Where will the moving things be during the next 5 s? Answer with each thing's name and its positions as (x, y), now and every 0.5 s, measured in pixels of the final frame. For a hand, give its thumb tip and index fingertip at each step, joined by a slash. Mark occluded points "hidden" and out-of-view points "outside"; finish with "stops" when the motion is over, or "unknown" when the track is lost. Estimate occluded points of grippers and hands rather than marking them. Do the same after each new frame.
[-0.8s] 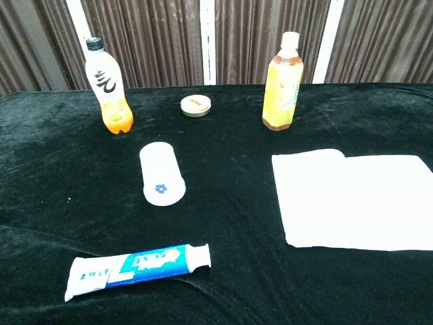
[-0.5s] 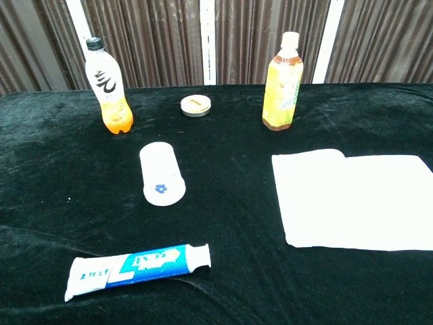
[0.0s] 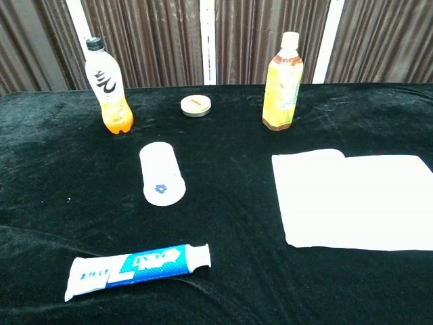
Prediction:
white notebook: (365, 200) (365, 200) (365, 200) (365, 200) (365, 200) (365, 200) (367, 195) (371, 185) (387, 178) (405, 173) (409, 171)
right robot hand: outside (388, 183)/(351, 106) (362, 212)/(328, 135) (345, 233)/(317, 157) (329, 249)/(308, 174) (319, 254)/(302, 181) (316, 242)/(302, 175) (323, 215)/(312, 154) (370, 193)/(361, 124) (426, 181)/(417, 100) outside

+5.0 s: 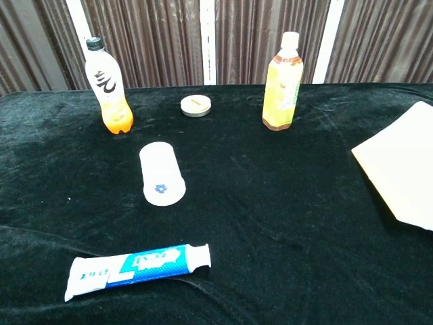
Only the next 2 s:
white notebook: (409, 171) (414, 176) (417, 157) (425, 177) (429, 195)

